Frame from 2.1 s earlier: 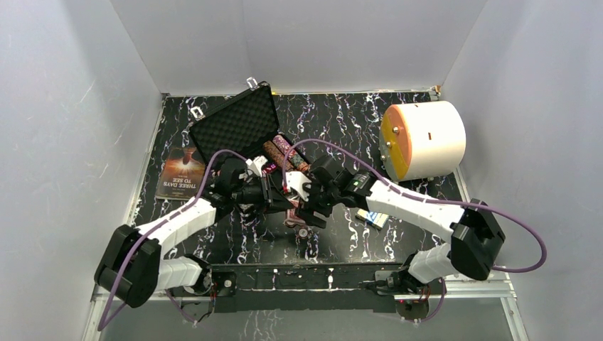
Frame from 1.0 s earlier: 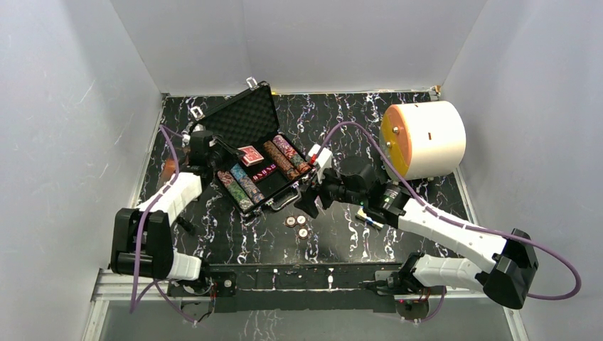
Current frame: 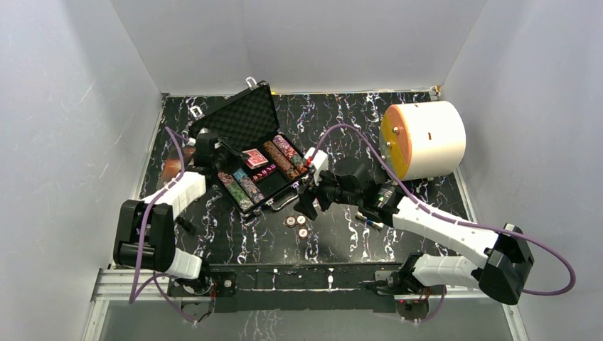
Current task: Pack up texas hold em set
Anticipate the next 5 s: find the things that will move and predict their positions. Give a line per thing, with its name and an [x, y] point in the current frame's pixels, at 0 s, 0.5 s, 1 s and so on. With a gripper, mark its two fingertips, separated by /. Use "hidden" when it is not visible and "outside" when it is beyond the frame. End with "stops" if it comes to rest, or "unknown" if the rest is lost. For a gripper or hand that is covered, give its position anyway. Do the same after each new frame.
blue card deck: [372, 215] [372, 215] [372, 215] [372, 215] [372, 215] [372, 215] [372, 215] [370, 216] [363, 219] [359, 222] [352, 222]
robot's left gripper: [247, 158]/[248, 156] [249, 161]/[250, 159] [249, 163]/[257, 152] [238, 162]/[252, 148] [245, 166]/[258, 156] [251, 160]/[268, 153] [251, 177]/[270, 172] [256, 178]/[275, 174] stops
robot's right gripper: [294, 207]/[307, 186] [294, 207]/[307, 186] [293, 208]/[307, 187] [292, 210]/[305, 189] [292, 209]/[307, 189] [336, 185]/[362, 179] [371, 199]/[397, 207] [362, 202]/[387, 211] [346, 205]/[370, 214] [340, 218]/[365, 219] [344, 222]/[364, 220]

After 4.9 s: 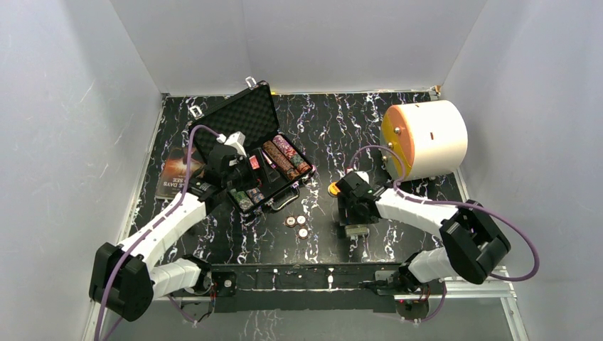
blue card deck: [356, 224] [320, 207] [296, 199] [292, 201] [292, 202] [275, 187] [267, 178] stops
robot's left gripper: [259, 179]/[279, 174] [255, 177]/[272, 168] [279, 192]/[288, 184] [293, 201]/[298, 197] [296, 197]/[297, 196] [268, 182]/[270, 180] [262, 172]/[265, 169] [268, 171]/[270, 169] [268, 172]/[270, 170] [268, 172]/[270, 170] [256, 175]/[270, 163]
robot's right gripper: [345, 223]/[365, 221] [322, 214]/[339, 206] [296, 213]/[304, 198] [296, 214]/[301, 197] [296, 213]/[305, 192] [299, 190]/[318, 172] [300, 195]/[320, 181] [299, 197]/[317, 183] stops

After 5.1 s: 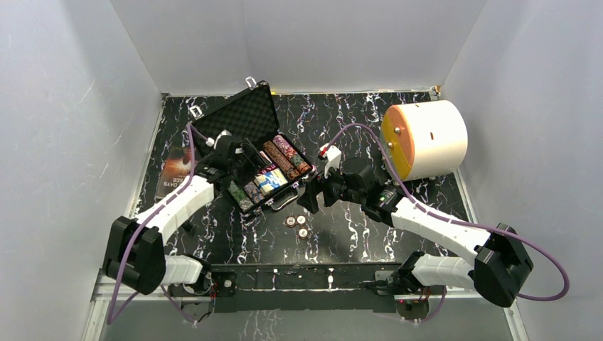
robot's left gripper: [256, 175]/[269, 163] [260, 182]/[270, 174] [260, 184]/[269, 178] [263, 186]/[265, 185] [260, 179]/[266, 177] [266, 176]/[269, 175] [262, 179]/[267, 178] [238, 165]/[254, 163] [232, 171]/[249, 168] stops
robot's right gripper: [297, 200]/[315, 186] [298, 200]/[316, 186] [301, 199]/[322, 187] [300, 197]/[320, 187] [302, 193]/[324, 185] [307, 194]/[329, 187] [314, 190]/[338, 186] [324, 196]/[347, 192] [327, 191]/[348, 190] [327, 193]/[346, 193] [330, 188]/[344, 188]

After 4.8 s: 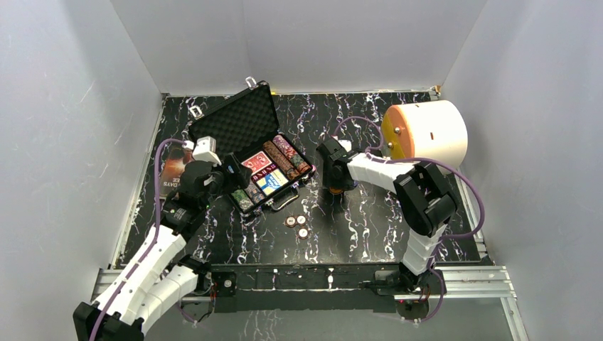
yellow blind button: [335, 189] [332, 193] [327, 203] [326, 208] [328, 202] hidden hidden hidden hidden hidden [326, 196]
clear dealer button: [329, 205] [327, 206] [326, 210] [325, 212] [324, 213] [323, 214] [322, 216] [322, 217] [322, 219] hidden hidden
robot's left gripper: [233, 173]/[250, 170] [250, 178]/[266, 177] [261, 184]/[276, 180] [270, 194]/[283, 189] [268, 194]/[281, 189] [257, 191]/[272, 186] [235, 184]/[253, 177] [228, 182]/[248, 175] [229, 183]/[248, 176] [226, 183]/[246, 175] [193, 165]/[215, 156]
robot's right gripper: [329, 188]/[344, 188] [324, 189]/[338, 192] [320, 202]/[332, 207] [318, 205]/[329, 213] [322, 203]/[338, 209] [314, 207]/[336, 206] [315, 207]/[327, 205] [313, 211]/[332, 207] [315, 216]/[331, 213] [316, 211]/[331, 208] [270, 164]/[285, 160]

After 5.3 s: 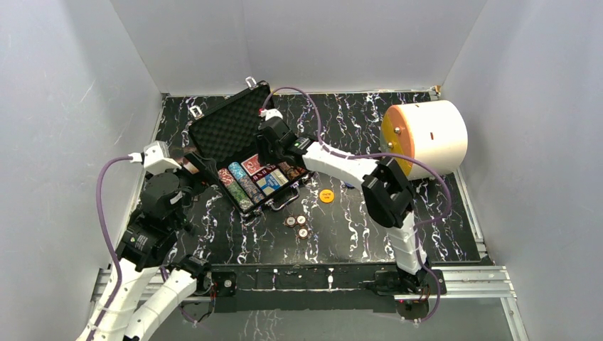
yellow blind button: [326, 196] [326, 196] [326, 196] [326, 196] [326, 196] [326, 196] [326, 196] [326, 195] [325, 192] [319, 182] hidden
robot's left gripper: [189, 170]/[212, 160] [191, 175]/[213, 164] [192, 177]/[214, 166] [196, 177]/[219, 167] [205, 176]/[227, 166] [206, 174]/[228, 164] [203, 174]/[225, 163] [203, 174]/[224, 163] [201, 176]/[223, 165] [198, 177]/[220, 166] [194, 177]/[216, 165]
robot's right gripper: [259, 159]/[273, 155] [251, 160]/[264, 155] [245, 161]/[261, 154] [261, 158]/[279, 151] [317, 177]/[340, 174] [320, 199]/[339, 196] [320, 196]/[335, 193] [318, 192]/[333, 190] [320, 189]/[333, 186] [292, 166]/[305, 163] [253, 162]/[266, 157]

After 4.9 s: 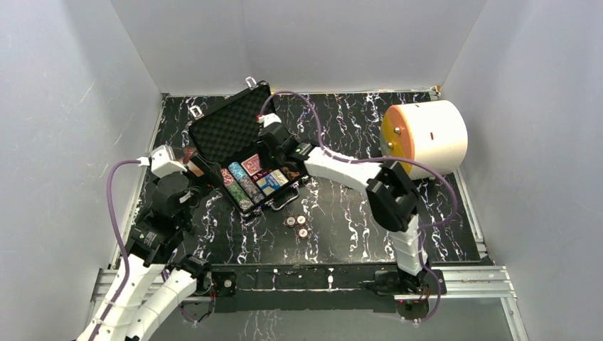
robot's right gripper: [262, 163]/[275, 158] [249, 161]/[262, 156] [244, 159]/[260, 152] [307, 151]/[330, 147] [334, 174]/[358, 169] [336, 181]/[357, 173] [335, 180]/[356, 173] [335, 188]/[355, 182] [334, 186]/[356, 180] [336, 183]/[353, 179] [330, 173]/[347, 169]

